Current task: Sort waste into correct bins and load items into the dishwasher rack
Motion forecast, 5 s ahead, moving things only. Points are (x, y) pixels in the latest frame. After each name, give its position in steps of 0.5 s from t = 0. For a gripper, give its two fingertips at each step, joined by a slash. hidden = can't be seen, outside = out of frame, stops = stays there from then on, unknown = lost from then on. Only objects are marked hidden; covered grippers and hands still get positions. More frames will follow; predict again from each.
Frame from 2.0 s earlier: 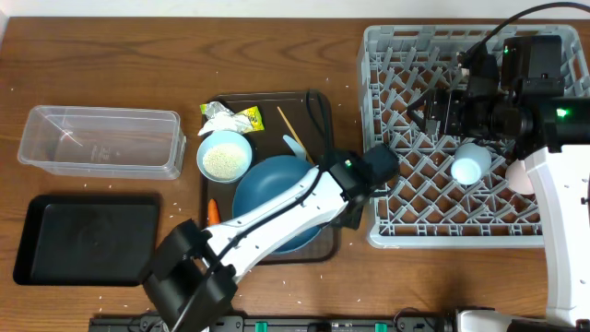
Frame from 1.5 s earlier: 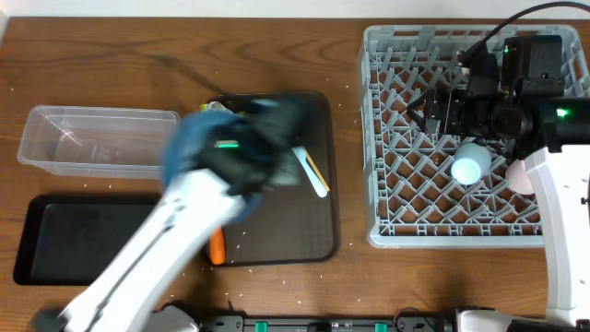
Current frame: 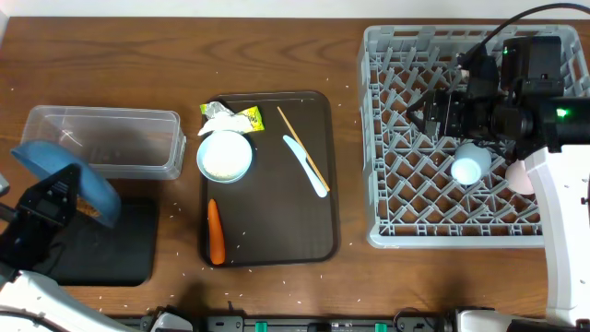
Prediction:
dark blue plate: (66, 183) (76, 193) (86, 203) (146, 158) (258, 80) (356, 53) (394, 61) (407, 62) (410, 65) (418, 70) (419, 69)
brown food piece: (85, 206) (85, 234) (85, 263) (85, 275) hidden (85, 275) stops
robot's left gripper: (74, 168)/(75, 167) (60, 185)/(60, 184) (66, 207)/(66, 207) (149, 147)/(149, 146) (277, 88)/(278, 88) (367, 56)/(367, 56) (413, 64)/(414, 64) (415, 58)/(416, 58) (425, 69)/(426, 69) (428, 73)/(428, 73) (429, 75)/(429, 75)
robot's right gripper: (410, 113)/(448, 118) (410, 113)/(448, 118) (410, 112)/(448, 117) (410, 107)/(448, 111) (460, 94)/(497, 111) (485, 100)/(521, 123) (495, 109)/(532, 134) (507, 120)/(544, 147) (562, 113)/(579, 126) outside outside

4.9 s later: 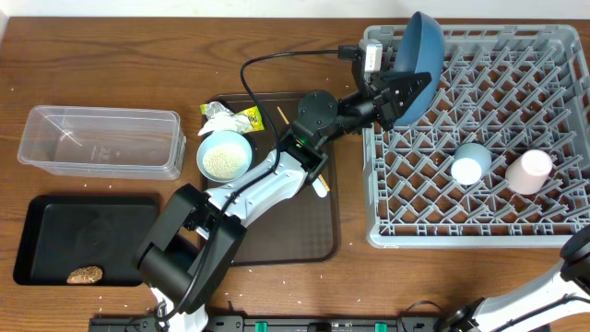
dark blue plate: (419, 69) (419, 68) (418, 68) (409, 64) (405, 68) (405, 72) (420, 77) (416, 77) (405, 78) stops
grey dishwasher rack: (478, 136) (470, 134) (461, 132) (455, 132) stops
robot's left gripper: (429, 75)/(429, 75) (429, 75)/(429, 75) (429, 74)/(429, 75) (422, 69)/(423, 69) (417, 64)/(418, 64) (418, 72)/(419, 73) (437, 75)/(438, 75) (427, 72)/(427, 72) (398, 77)/(423, 67) (312, 90)/(354, 76) (203, 149)/(253, 141)
robot's right gripper: outside outside outside outside (583, 86)/outside (581, 89)/outside (582, 89)/outside (582, 90)/outside (581, 88)/outside (578, 88)/outside (504, 92)/(523, 104)

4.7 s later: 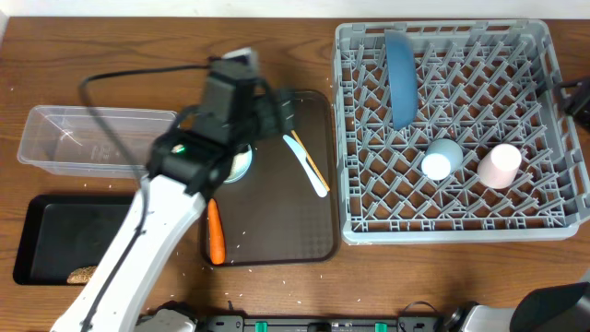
orange carrot: (216, 232) (216, 232) (216, 232) (216, 232) (216, 232) (196, 229) (173, 226) (151, 222) (135, 223) (121, 224) (107, 226)
robot's left gripper: (245, 111)/(292, 99) (192, 167)/(244, 162) (188, 210)/(224, 202) (209, 240)/(229, 235) (206, 240)/(227, 235) (209, 240)/(229, 235) (215, 236)/(223, 234) (149, 222)/(155, 215) (103, 257)/(104, 248) (98, 266)/(102, 235) (108, 226)/(122, 194)
robot's right gripper: (557, 86)/(576, 101) (457, 101)/(477, 107) (386, 125)/(405, 122) (354, 135)/(371, 128) stops

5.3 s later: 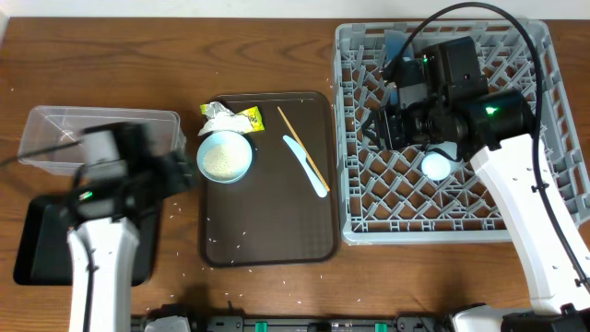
light blue bowl: (224, 157) (224, 157) (224, 157) (224, 157) (226, 155) hidden hidden (112, 210) (101, 225) (83, 233) (83, 233)
white rice: (224, 160) hidden hidden hidden hidden hidden hidden (111, 222) (109, 244) (107, 264) (107, 261)
robot's left gripper: (172, 177)/(202, 166) (230, 161)/(255, 168) (239, 158)/(257, 164) (248, 161)/(256, 165) (249, 166)/(250, 167) (240, 170)/(241, 170) (167, 160)/(168, 159) (109, 179)/(110, 178) (93, 206)/(92, 206) (88, 219)/(88, 219) (87, 218)/(87, 218)
robot's right gripper: (366, 128)/(388, 124) (378, 122)/(404, 122) (378, 123)/(405, 124) stops

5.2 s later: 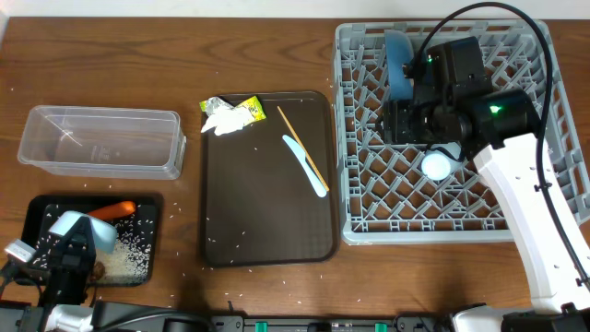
light blue bowl: (83, 232) (82, 230) (91, 227) (80, 196) (69, 165) (58, 135) (147, 123) (258, 130) (354, 135) (380, 138) (361, 113)
robot's left gripper: (85, 218)/(85, 218) (84, 214)/(84, 214) (92, 210)/(92, 210) (75, 172)/(75, 171) (92, 139)/(92, 139) (53, 117)/(53, 116) (166, 98)/(167, 98) (287, 126)/(287, 126) (381, 145)/(382, 146) (398, 155)/(399, 155) (371, 122)/(371, 123)
robot's right gripper: (377, 124)/(408, 125) (376, 124)/(407, 125) (376, 124)/(406, 124) (375, 122)/(406, 123) (372, 121)/(402, 121) (371, 124)/(401, 125) (387, 112)/(419, 114) (505, 92)/(542, 111) (505, 93)/(546, 114) stops

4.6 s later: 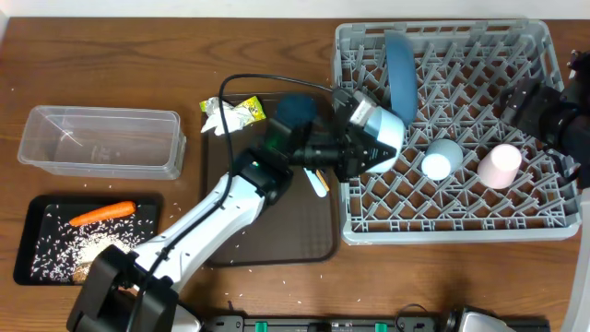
light blue bowl: (382, 139) (356, 106) (345, 94) (344, 89) (349, 89) (354, 89) (350, 94) (346, 99) stops
robot's left gripper: (394, 150)/(395, 151) (368, 109)/(368, 109) (349, 82)/(350, 82) (350, 87)/(351, 87) (367, 93)/(367, 94) (368, 92)/(368, 92) (368, 99)/(373, 101) (344, 95)/(356, 97) (319, 102)/(340, 98) (303, 110)/(327, 104) (271, 122)/(306, 120)
robot's right gripper: (503, 95)/(544, 116) (503, 96)/(544, 116) (503, 96)/(544, 116) (501, 100)/(542, 121) (499, 101)/(539, 122) (498, 103)/(538, 124) stops

